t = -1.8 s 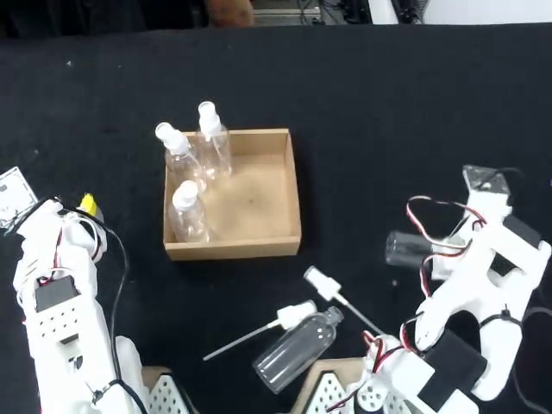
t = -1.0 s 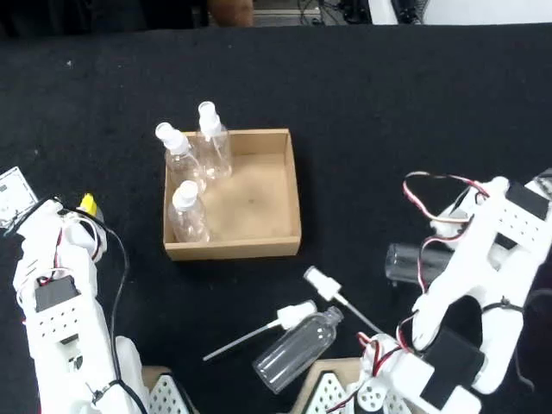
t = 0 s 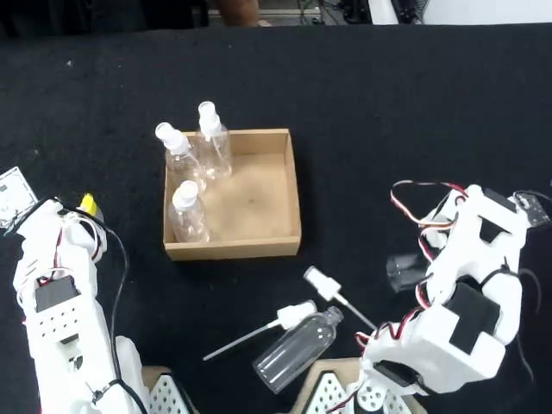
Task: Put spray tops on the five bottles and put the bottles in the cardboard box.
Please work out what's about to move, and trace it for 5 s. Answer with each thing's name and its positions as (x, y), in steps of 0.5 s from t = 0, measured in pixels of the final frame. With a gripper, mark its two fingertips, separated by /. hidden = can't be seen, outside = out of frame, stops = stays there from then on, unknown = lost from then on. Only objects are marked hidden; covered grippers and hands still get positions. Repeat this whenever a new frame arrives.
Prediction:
clear plastic bottle: (429, 265) hidden (471, 260) (476, 257) hidden hidden (483, 254) (487, 254) (501, 265) (506, 286) (509, 303)
left gripper: (81, 200)/(88, 194) (81, 200)/(88, 194) (81, 200)/(88, 194) (79, 198)/(86, 191) (79, 198)/(86, 191) (79, 198)/(86, 191) (79, 198)/(86, 191) (79, 198)/(86, 191) (67, 194)/(76, 189) (150, 236)/(166, 242) (210, 267)/(229, 279)
right gripper: (437, 245)/(455, 279) (442, 254)/(477, 266) (451, 267)/(486, 248) (456, 263)/(495, 245) (454, 262)/(496, 243) (462, 263)/(498, 242) (468, 264)/(500, 242) (471, 263)/(505, 243) (483, 262)/(521, 260) (488, 276)/(528, 283) (492, 289)/(531, 299)

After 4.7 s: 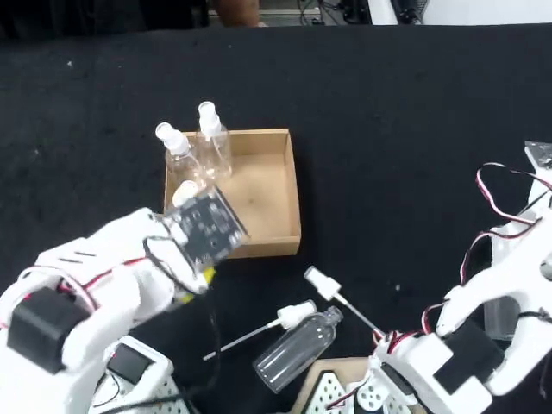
clear plastic bottle: (507, 296) (511, 307) (515, 318) (518, 329) (518, 329) (518, 329) (518, 329) (518, 329) (519, 329) stops
white spray top with tube: (268, 327) (270, 331) (272, 335) (273, 339) (274, 339) (275, 340) hidden hidden hidden hidden hidden
clear plastic bottle: (298, 350) (299, 352) (301, 354) (303, 355) (303, 357) (306, 360) stops
left gripper: (193, 258)/(212, 269) (221, 273)/(239, 286) (249, 287)/(267, 304) (277, 302)/(294, 321) (282, 306)/(299, 325) (287, 315)/(302, 333) (287, 316)/(298, 333) (286, 317)/(295, 332) (288, 316)/(297, 330) (290, 314)/(300, 328) (293, 312)/(302, 327)
right gripper: (489, 284)/(529, 292) (494, 293)/(533, 303) (498, 302)/(537, 314) (503, 311)/(541, 324) stops

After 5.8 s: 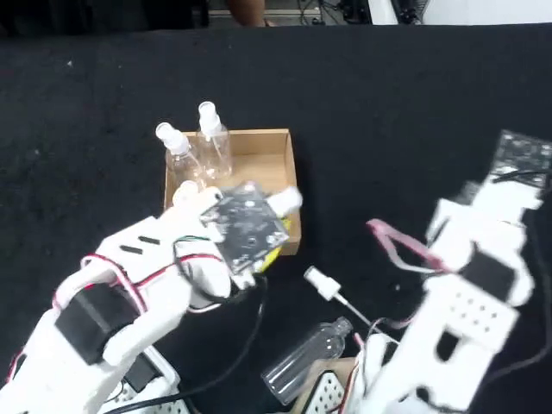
clear plastic bottle: (456, 224) (380, 202) (333, 203) (325, 204) stops
white spray top with tube: (261, 216) (277, 167) (287, 130) (298, 122) (311, 121) (323, 119) (321, 122) (318, 122) (321, 119) (323, 116) (326, 114)
left gripper: (271, 198)/(289, 221) (280, 135)/(310, 156) (274, 96)/(316, 110) (285, 87)/(327, 101) (301, 86)/(341, 101) (317, 84)/(354, 100) (305, 91)/(346, 102) (304, 93)/(342, 103) (307, 90)/(345, 99) (310, 86)/(348, 95) (313, 83)/(350, 92)
right gripper: (438, 212)/(480, 224) (358, 182)/(403, 187) (309, 182)/(354, 177) (301, 184)/(345, 177) stops

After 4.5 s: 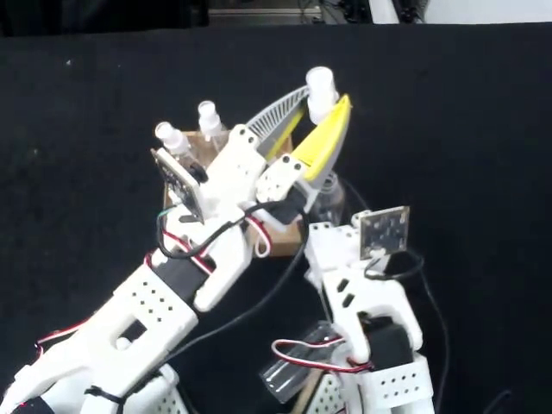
clear plastic bottle: (325, 206) (325, 206) (325, 206) (325, 206) (313, 196) (285, 155) (254, 150) (255, 155) (256, 160) (264, 154) (262, 152)
white spray top with tube: (323, 116) (326, 114) (328, 143) (326, 176) (315, 172) (287, 133) (251, 125) (253, 132) (254, 140) (263, 135) (260, 132)
left gripper: (310, 86)/(348, 95) (313, 83)/(350, 92) (319, 116)/(352, 126) (305, 147)/(350, 168) (157, 147)/(208, 152) (82, 164)/(105, 155) (50, 163)/(57, 160) (52, 165)/(59, 161) stops
right gripper: (301, 185)/(343, 178) (301, 185)/(343, 178) (301, 185)/(343, 178) (301, 185)/(343, 178) (287, 174)/(334, 166) (257, 133)/(307, 123) (224, 129)/(269, 118) (228, 135)/(269, 124) (231, 141)/(268, 131) (241, 137)/(278, 129) (240, 135)/(276, 129)

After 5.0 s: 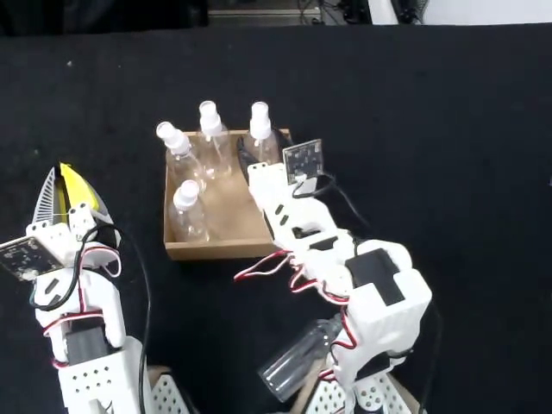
clear plastic bottle: (262, 152) (262, 152) (265, 154) (267, 157) (267, 159) stops
white spray top with tube: (260, 132) (260, 132) (264, 135) (266, 138) (267, 140) stops
left gripper: (53, 167)/(61, 163) (53, 167)/(61, 163) (53, 167)/(61, 163) (53, 167)/(61, 163) (53, 167)/(60, 163) (53, 167)/(60, 163) (45, 173)/(52, 169) (35, 180)/(42, 176) (27, 187)/(34, 182) (30, 190)/(37, 185) (24, 194)/(30, 189)
right gripper: (240, 135)/(276, 129) (240, 135)/(276, 129) (242, 138)/(281, 130) (242, 138)/(287, 128) (242, 137)/(294, 125) (242, 136)/(301, 121) (265, 157)/(321, 143) (293, 184)/(344, 170) (313, 225)/(352, 207) (298, 320)/(299, 285) (303, 350)/(287, 315)

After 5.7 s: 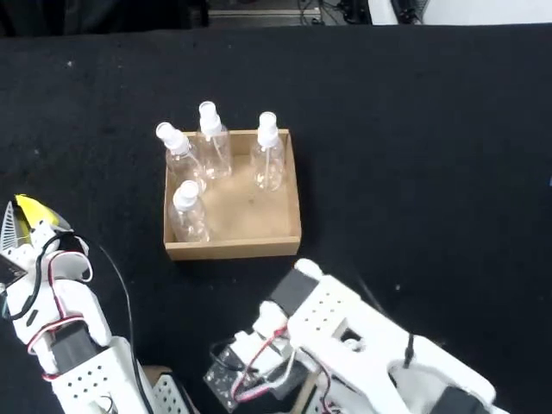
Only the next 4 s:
clear plastic bottle: (304, 360) (303, 355) (300, 347) (300, 332) (359, 297) (443, 274) (461, 259) (447, 251) (443, 251)
right gripper: (317, 369)/(286, 340) (314, 367)/(291, 339) (311, 361)/(291, 332) (307, 349)/(289, 316) (356, 315)/(358, 279) (429, 279)/(456, 272) (444, 251)/(479, 268) (449, 251)/(486, 248) (469, 263)/(492, 236)

